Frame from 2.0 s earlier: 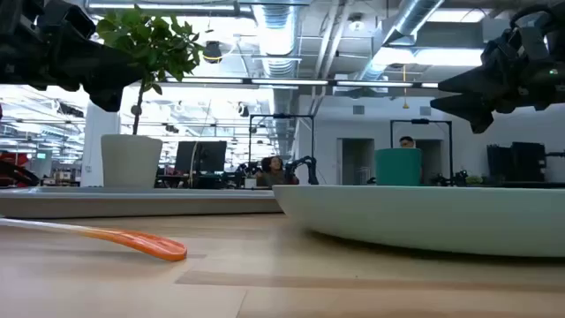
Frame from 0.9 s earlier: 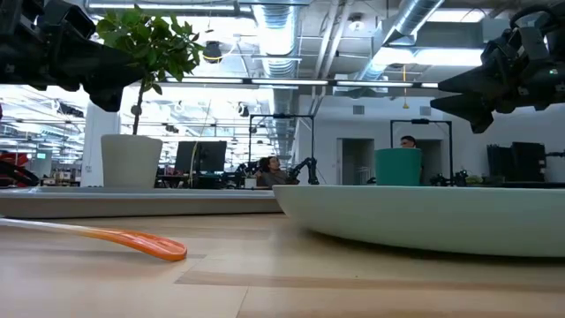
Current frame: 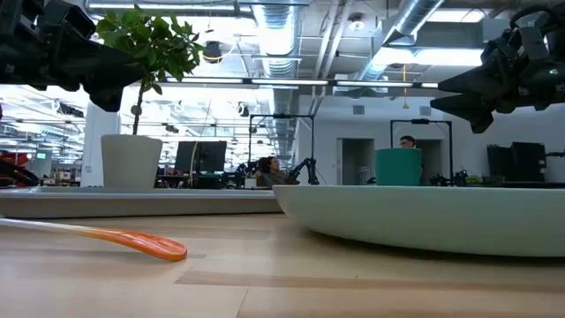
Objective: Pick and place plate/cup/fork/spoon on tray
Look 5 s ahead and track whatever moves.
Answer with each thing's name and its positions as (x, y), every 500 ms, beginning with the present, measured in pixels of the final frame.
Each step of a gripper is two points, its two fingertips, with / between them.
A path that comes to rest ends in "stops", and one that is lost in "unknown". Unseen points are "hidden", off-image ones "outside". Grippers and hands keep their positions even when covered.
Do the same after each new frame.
robot's left gripper: (144, 74)/(132, 62) (142, 77)/(133, 57) (154, 85)/(155, 67) (152, 13)/outside outside outside outside outside outside (200, 3)/outside (294, 52)/(304, 38)
robot's right gripper: (439, 86)/(432, 104) (439, 86)/(432, 104) (439, 90)/(431, 101) (440, 99)/(431, 93) (438, 82)/(433, 108) (432, 69)/(430, 97) (436, 41)/(433, 70) (420, 77)/(435, 90) (405, 134)/(420, 142) (399, 138)/(413, 145) (411, 109)/(424, 118)

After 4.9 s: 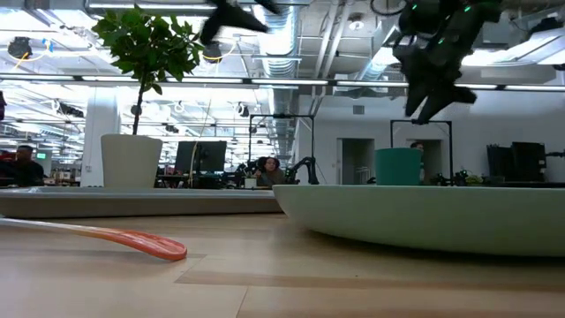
teal plastic cup: (398, 175) (398, 175) (398, 175) (398, 175) (398, 175) (396, 174) (394, 174) (397, 175) (424, 183) (436, 186) (438, 186)
robot's left gripper: (276, 33)/(284, 17) (341, 104)/(353, 93) (367, 134)/(380, 126) (369, 134)/(382, 127) (367, 153)/(381, 147) (369, 152)/(377, 149) (373, 150)/(385, 144) (372, 176)/(390, 166) (383, 166)/(384, 166) (384, 170)/(395, 163) (353, 184)/(372, 170)
robot's right gripper: (405, 115)/(417, 124) (436, 101)/(449, 109) (456, 99)/(468, 106) (482, 84)/(495, 92) (484, 81)/(496, 88) (484, 80)/(496, 88) (485, 80)/(496, 88) (485, 80)/(496, 88) (484, 80)/(496, 87) (482, 97)/(494, 102) (494, 118)/(503, 119)

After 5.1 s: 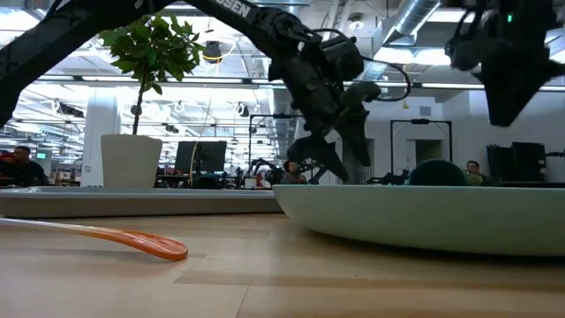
teal plastic cup: (438, 186) (423, 186) (409, 186) (394, 186) (381, 185) (373, 185) (378, 185) (390, 185) (397, 185) (392, 185) (373, 185)
robot's left gripper: (349, 179)/(368, 166) (343, 171)/(360, 164) (341, 173)/(358, 166) (324, 167)/(337, 166) (336, 151)/(347, 145) (327, 155)/(337, 150) (328, 167)/(339, 163) stops
robot's right gripper: (495, 129)/(505, 130) (477, 159)/(489, 159) (453, 181)/(466, 182) (421, 183)/(434, 186) (401, 174)/(412, 177) (373, 171)/(383, 177) (399, 160)/(410, 165) (402, 166)/(411, 170) (414, 149)/(423, 156) (410, 168)/(419, 171) (408, 150)/(417, 155)

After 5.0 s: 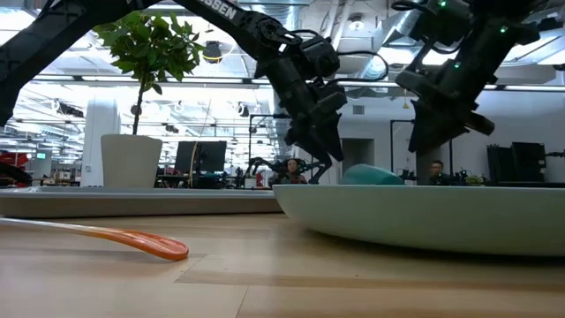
teal plastic cup: (373, 185) (374, 185) (395, 186) (416, 186) (440, 186) (469, 187) (485, 187) (482, 186) (473, 186) (409, 185) (411, 185)
robot's left gripper: (331, 165)/(341, 160) (346, 168)/(353, 162) (354, 181)/(357, 173) (350, 189)/(356, 177) (352, 186)/(358, 170) (354, 187)/(362, 170) (352, 167)/(359, 148) (347, 168)/(353, 149) (351, 166)/(357, 147) (349, 170)/(355, 152) (358, 165)/(362, 142)
robot's right gripper: (408, 150)/(417, 155) (411, 168)/(421, 172) (410, 168)/(419, 171) (421, 175)/(431, 179) (423, 159)/(434, 162) (474, 180)/(485, 179) (405, 185)/(415, 188) (519, 149)/(532, 149) (524, 186)/(539, 185) (434, 186)/(443, 186) (442, 180)/(452, 180)

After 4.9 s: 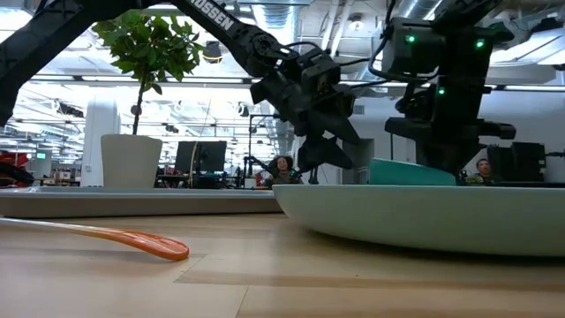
teal plastic cup: (411, 185) (411, 185) (387, 182) (394, 182) (400, 168) (381, 125) (252, 133) (146, 140) (92, 151) (69, 161) (64, 160)
robot's left gripper: (354, 166)/(358, 144) (370, 167)/(377, 148) (373, 168)/(382, 153) (369, 170)/(375, 162) (373, 166)/(373, 166) (359, 107)/(359, 107) (242, 112)/(242, 112) (136, 112)/(136, 112) (72, 135)/(72, 135) (70, 137)/(70, 137) (61, 136)/(61, 136)
robot's right gripper: (436, 186)/(446, 185) (458, 173)/(468, 172) (427, 194)/(437, 194) (437, 175)/(447, 175) (446, 145)/(456, 147) (494, 134)/(505, 135) (495, 139)/(506, 139) (493, 140)/(503, 139) (481, 139)/(491, 139) (479, 139)/(489, 139) (476, 139)/(486, 139)

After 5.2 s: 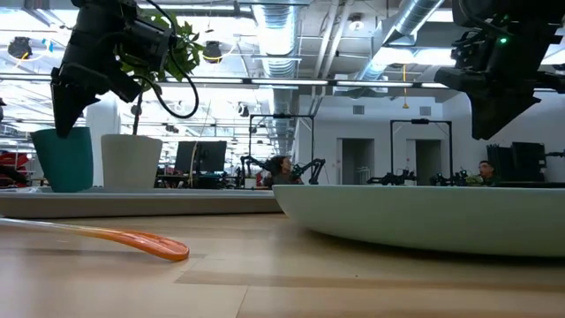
robot's left gripper: (61, 136)/(61, 136) (64, 146)/(64, 146) (72, 143)/(72, 144) (81, 140)/(81, 143) (76, 134)/(77, 137) (87, 122)/(94, 120) (97, 114)/(107, 108) (97, 108)/(108, 100) (96, 107)/(108, 98) (148, 86)/(160, 68) (184, 61)/(194, 39)
robot's right gripper: (475, 138)/(485, 138) (474, 138)/(484, 138) (474, 138)/(484, 138) (474, 138)/(484, 138) (474, 138)/(484, 138) (471, 138)/(481, 138) (458, 137)/(471, 138) (458, 140)/(480, 143) (466, 154)/(488, 161) (485, 166)/(509, 177) (508, 181)/(533, 197)

